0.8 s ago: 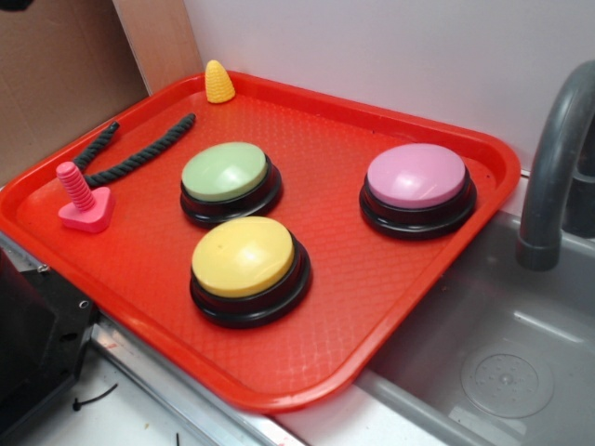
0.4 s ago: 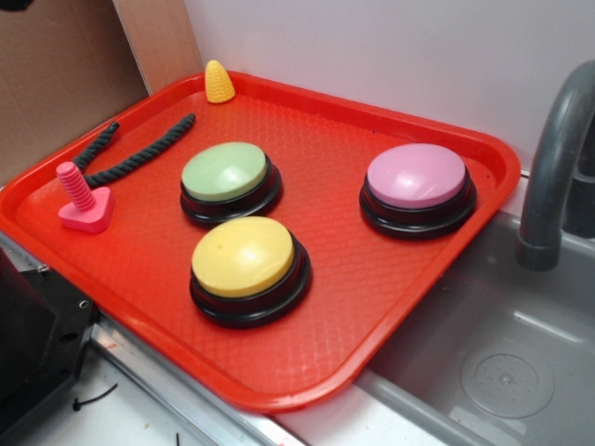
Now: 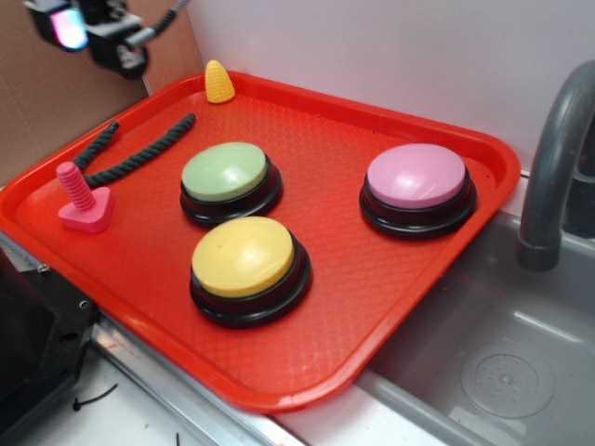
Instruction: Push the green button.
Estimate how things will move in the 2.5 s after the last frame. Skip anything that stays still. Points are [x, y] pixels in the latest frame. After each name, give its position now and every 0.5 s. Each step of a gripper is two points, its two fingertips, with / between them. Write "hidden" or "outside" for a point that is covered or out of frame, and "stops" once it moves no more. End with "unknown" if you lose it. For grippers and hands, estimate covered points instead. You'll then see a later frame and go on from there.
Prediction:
robot's right gripper: [93, 66]/[139, 89] [184, 126]/[209, 159] [206, 157]/[222, 196] [201, 146]/[220, 184] [181, 122]/[202, 157] [166, 96]/[190, 131]

